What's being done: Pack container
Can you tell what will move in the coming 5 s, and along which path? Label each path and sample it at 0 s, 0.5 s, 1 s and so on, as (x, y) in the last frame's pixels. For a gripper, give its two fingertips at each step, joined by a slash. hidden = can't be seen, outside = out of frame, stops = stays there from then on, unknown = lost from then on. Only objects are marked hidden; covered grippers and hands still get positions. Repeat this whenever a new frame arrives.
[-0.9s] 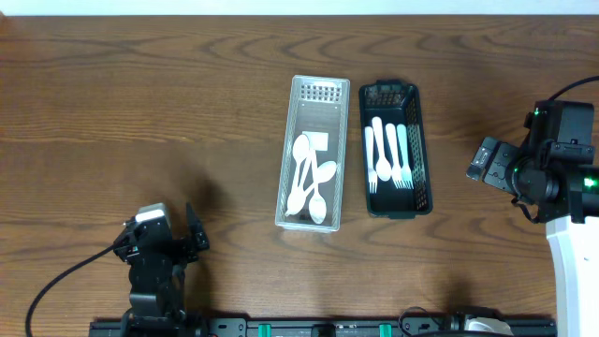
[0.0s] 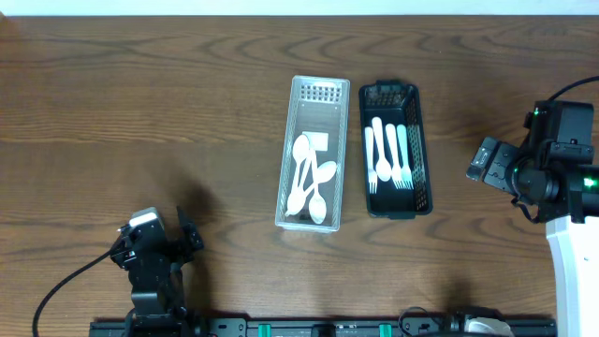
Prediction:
robot's right gripper: (480, 158)/(531, 179) (480, 158)/(531, 179) (483, 159)/(534, 182) (498, 121)/(554, 141) (498, 129)/(561, 138) (434, 186)/(482, 184) (431, 196)/(481, 191) (425, 201)/(472, 197) stops

